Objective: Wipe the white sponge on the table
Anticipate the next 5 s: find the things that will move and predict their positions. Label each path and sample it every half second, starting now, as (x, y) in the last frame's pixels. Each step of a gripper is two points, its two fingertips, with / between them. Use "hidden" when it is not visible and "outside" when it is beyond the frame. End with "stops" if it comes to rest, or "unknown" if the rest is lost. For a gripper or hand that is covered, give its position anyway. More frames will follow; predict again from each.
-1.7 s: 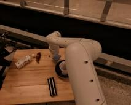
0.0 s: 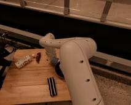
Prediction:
white sponge: (54, 63) (54, 64) (55, 64) (52, 63) (54, 61) (59, 59) (63, 57) (65, 56) (64, 57) (62, 58) (61, 59)
robot's right gripper: (51, 61)/(53, 59) (51, 62)/(53, 60) (52, 62)/(54, 61) (49, 61)/(51, 59) (50, 55)/(52, 54) (58, 53)/(60, 52) (64, 53)/(66, 52) (62, 52)/(64, 52) (61, 54)/(63, 53) (61, 55)/(63, 54) (59, 56)/(61, 55)

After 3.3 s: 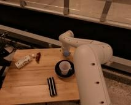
white sponge: (66, 56) (65, 57) (63, 58) (61, 58) (60, 59) (58, 60) (57, 61) (55, 62) (54, 63) (52, 63) (49, 64)
robot's right gripper: (63, 52)/(65, 51) (63, 53)/(64, 53) (61, 55)/(63, 54) (60, 56)/(62, 55) (59, 57)/(60, 56) (56, 59)/(61, 55) (55, 59)/(57, 58) (54, 59)/(55, 58) (53, 59)/(54, 58) (49, 60)/(50, 59) (46, 62)/(47, 61)

